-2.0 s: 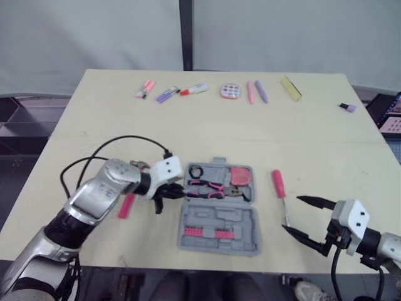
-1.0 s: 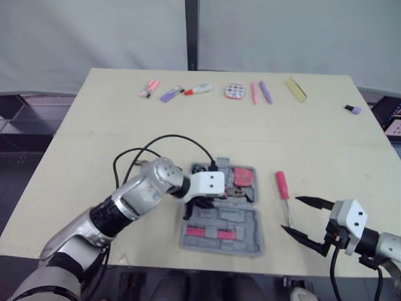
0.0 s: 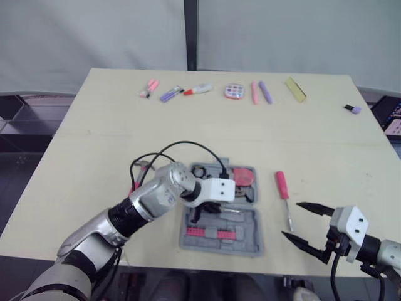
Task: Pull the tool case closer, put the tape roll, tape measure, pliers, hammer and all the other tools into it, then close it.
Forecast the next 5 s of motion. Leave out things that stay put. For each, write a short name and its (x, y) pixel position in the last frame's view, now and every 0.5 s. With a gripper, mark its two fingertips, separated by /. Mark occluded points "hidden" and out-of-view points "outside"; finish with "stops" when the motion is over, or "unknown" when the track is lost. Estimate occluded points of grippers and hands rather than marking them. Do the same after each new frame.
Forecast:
clear voltage tester screwdriver: (217, 209) (217, 208) (217, 208) (216, 208) (216, 206) (216, 204) stops
left gripper: (220, 206)/(221, 212) (220, 206)/(221, 212) (220, 206)/(221, 212) (219, 206)/(221, 211) (219, 204)/(219, 214) (218, 203)/(218, 217) (219, 199)/(219, 215) (227, 189)/(227, 193) (229, 187)/(229, 190) (222, 198)/(221, 200) (218, 200)/(218, 202)

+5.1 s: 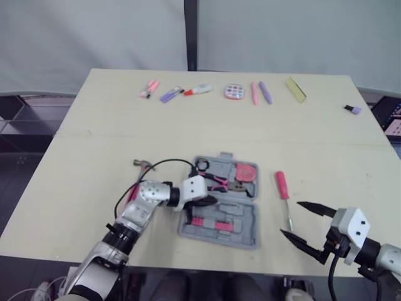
left gripper: (217, 199)/(217, 202) (217, 199)/(217, 202) (217, 200)/(217, 203) (217, 202)/(217, 204) (211, 197)/(211, 199) (174, 183)/(178, 188) (126, 212)/(148, 227) (116, 200)/(140, 211) (112, 174)/(137, 180) (127, 175)/(151, 178) (132, 174)/(154, 177)
right gripper: (297, 203)/(280, 230) (297, 201)/(280, 228) (297, 203)/(280, 230) (299, 204)/(283, 231) (299, 202)/(282, 229) (291, 201)/(275, 227) (285, 212)/(271, 238) (283, 214)/(270, 241) (281, 209)/(269, 238) (284, 206)/(270, 234) (286, 207)/(270, 234)

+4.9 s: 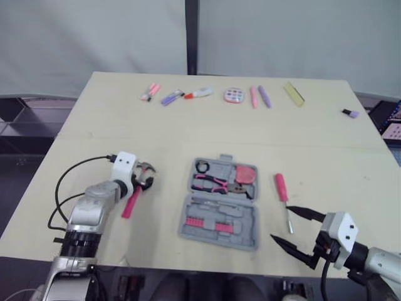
pink-handled hammer: (137, 189) (136, 189) (136, 189) (150, 188) (187, 190) (210, 199) (219, 214) stops
left gripper: (130, 175)/(153, 177) (137, 172)/(153, 175) (145, 172)/(151, 175) (166, 175)/(170, 180) (206, 184)/(209, 191) (231, 198)/(232, 204) (240, 214)/(241, 221) (241, 214)/(242, 221) (247, 202)/(249, 208) (253, 189)/(255, 195) (258, 172)/(259, 175)

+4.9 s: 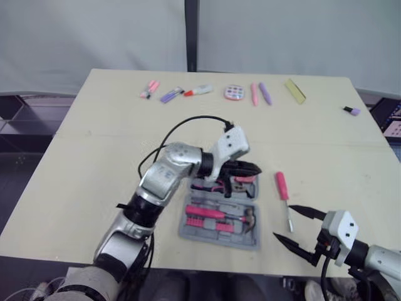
left gripper: (261, 169)/(261, 172) (242, 190)/(242, 193) (229, 206)/(229, 209) (225, 211)/(225, 213) (224, 211)/(225, 214) (226, 210)/(227, 213) (224, 211)/(224, 214) (223, 212)/(223, 215) (224, 214)/(224, 216) stops
right gripper: (289, 206)/(273, 233) (289, 206)/(273, 232) (290, 205)/(275, 232) (292, 205)/(276, 232) (292, 206)/(276, 232) (292, 206)/(276, 232) (292, 207)/(277, 233) (294, 207)/(278, 233) stops

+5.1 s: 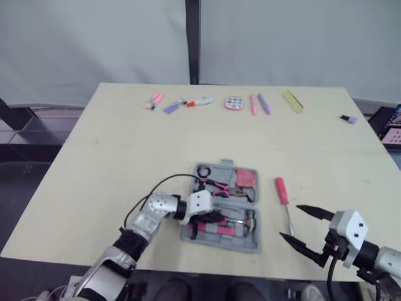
grey tool case: (224, 207) (223, 206) (222, 205) (222, 204) (220, 203) (218, 203) stops
pink-handled hammer: (222, 219) (222, 218) (222, 217) (221, 216) (220, 216) (218, 216) (217, 215) stops
pink-handled screwdriver: (285, 204) (285, 203) (285, 202) (285, 201) (284, 200) (282, 198) (281, 198) (280, 197) (281, 197) (283, 197) (274, 202)
left gripper: (225, 216)/(225, 219) (204, 209)/(207, 222) (182, 201)/(188, 224) (166, 193)/(174, 225) (168, 185)/(178, 216) (166, 186)/(176, 215) (163, 189)/(174, 216) (162, 189)/(174, 217) (161, 191)/(173, 219) (161, 192)/(173, 220) (157, 193)/(166, 222)
right gripper: (296, 206)/(279, 233) (295, 205)/(277, 231) (294, 205)/(275, 230) (295, 205)/(274, 226) (304, 202)/(277, 216) (303, 193)/(276, 200) (299, 190)/(273, 194) (293, 190)/(268, 192) (292, 189)/(265, 191) (288, 191)/(272, 193) (274, 196)/(267, 202)

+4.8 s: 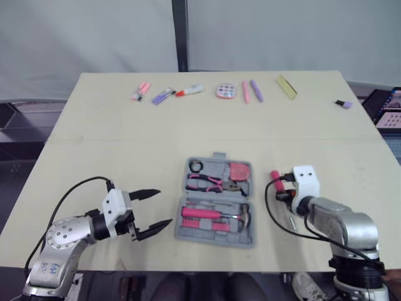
pink-handled screwdriver: (284, 198) (259, 208) (235, 223) (217, 233) (211, 234) (209, 233) (209, 234) (209, 234) stops
left gripper: (161, 191)/(173, 219) (150, 196)/(155, 226) (148, 204)/(151, 236) (144, 211)/(146, 244) (142, 214)/(144, 247) (142, 215)/(145, 248) (143, 215)/(147, 248) (145, 216)/(148, 249) (148, 212)/(152, 245) (150, 207)/(155, 239) (150, 206)/(156, 238)
right gripper: (286, 193)/(276, 196) (258, 201)/(253, 209) (230, 219)/(225, 226) (212, 229)/(208, 236) (205, 230)/(202, 237) (203, 229)/(200, 237) (202, 228)/(199, 242) (200, 225)/(198, 250) (199, 219)/(197, 232) (200, 218)/(200, 222) (199, 223)/(199, 226)

